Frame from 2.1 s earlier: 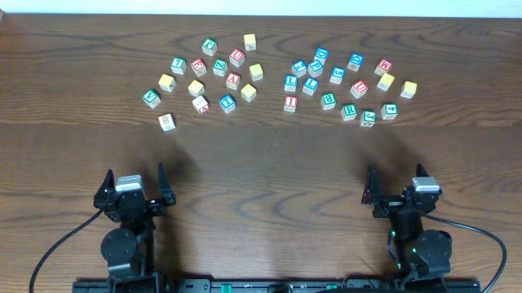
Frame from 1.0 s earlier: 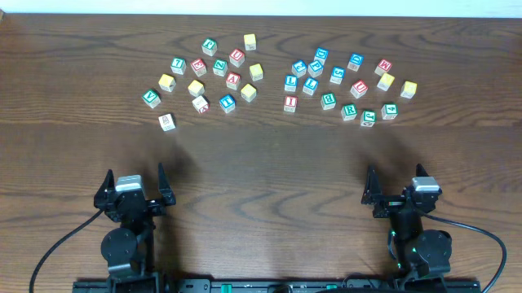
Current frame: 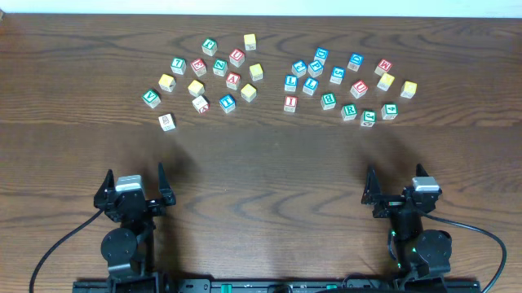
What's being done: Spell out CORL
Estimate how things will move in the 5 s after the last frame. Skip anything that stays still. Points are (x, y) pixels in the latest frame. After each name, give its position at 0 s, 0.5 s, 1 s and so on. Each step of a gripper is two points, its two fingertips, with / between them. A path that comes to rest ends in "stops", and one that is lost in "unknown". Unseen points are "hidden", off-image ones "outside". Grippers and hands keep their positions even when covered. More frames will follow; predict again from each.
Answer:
robot's left gripper: (113, 172)/(158, 165) (113, 172)/(158, 165) (114, 173)/(159, 167) (104, 156)/(152, 150) (98, 137)/(146, 132) (96, 107)/(146, 105) (112, 72)/(156, 69) (126, 68)/(167, 66) (144, 62)/(182, 68) (151, 69)/(186, 76) (165, 63)/(195, 73)

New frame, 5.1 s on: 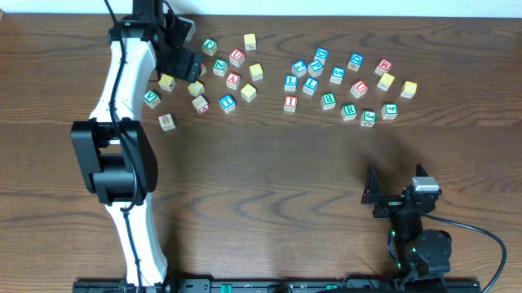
yellow C letter block: (196, 88) (196, 88) (196, 88) (196, 88) hidden hidden (196, 88) hidden (222, 112) (241, 139) (247, 143)
robot's left gripper: (168, 62)/(198, 72) (181, 77)/(206, 86) (186, 78)/(203, 84) (186, 80)/(203, 86) (189, 85)/(203, 90) (193, 85)/(200, 85) (192, 84)/(200, 84) (193, 71)/(203, 71) (219, 119)/(228, 119) (238, 136)/(247, 137) (244, 140)/(252, 141)

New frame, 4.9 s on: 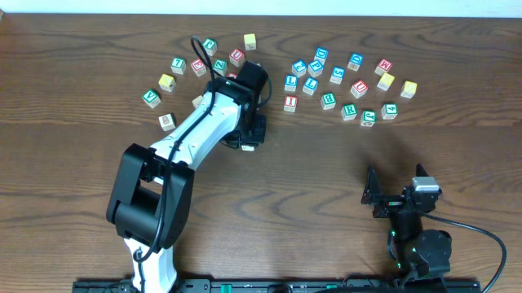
robot's left gripper: (244, 140)/(252, 141) (242, 140)/(250, 141) (243, 138)/(251, 138) (240, 139)/(249, 139) (238, 138)/(249, 138) (236, 138)/(250, 138) (213, 111)/(235, 111) (193, 95)/(219, 96) (144, 80)/(171, 75) (143, 84)/(171, 78) (143, 78)/(172, 72)

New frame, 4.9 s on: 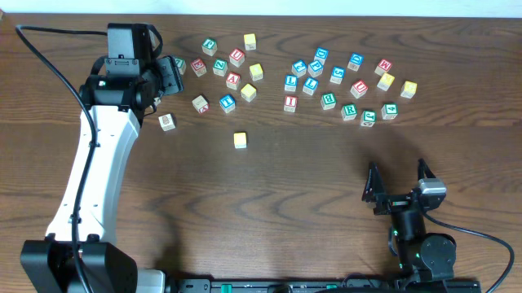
robot's left gripper: (143, 78)/(172, 72) (145, 79)/(173, 75) (148, 69)/(178, 65) (183, 38)/(213, 37) (224, 46)/(250, 47) (237, 54)/(260, 54) (246, 65)/(265, 64) (246, 65)/(264, 64) (247, 65)/(261, 64) (249, 65)/(259, 64) (246, 70)/(259, 69)
robot's right gripper: (372, 162)/(414, 160) (369, 143)/(413, 138) (353, 89)/(396, 84) (346, 65)/(388, 58) (342, 74)/(383, 67) (342, 80)/(383, 74) stops

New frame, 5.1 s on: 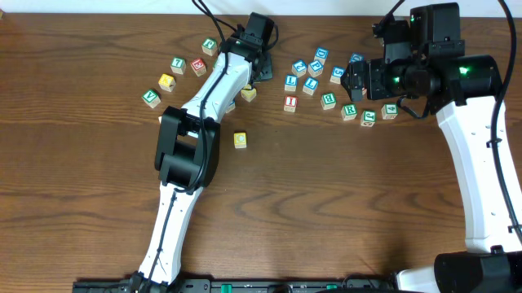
yellow O letter block: hidden hidden hidden hidden (256, 109) (261, 139) (260, 137) (256, 136) stops
robot's left gripper: (245, 71)/(259, 70) (247, 70)/(257, 70) (245, 49)/(256, 49) (232, 57)/(245, 57) (245, 111)/(257, 113) (254, 135)/(264, 136) (258, 131)/(267, 131) (250, 129)/(259, 129) (250, 132)/(259, 131) stops

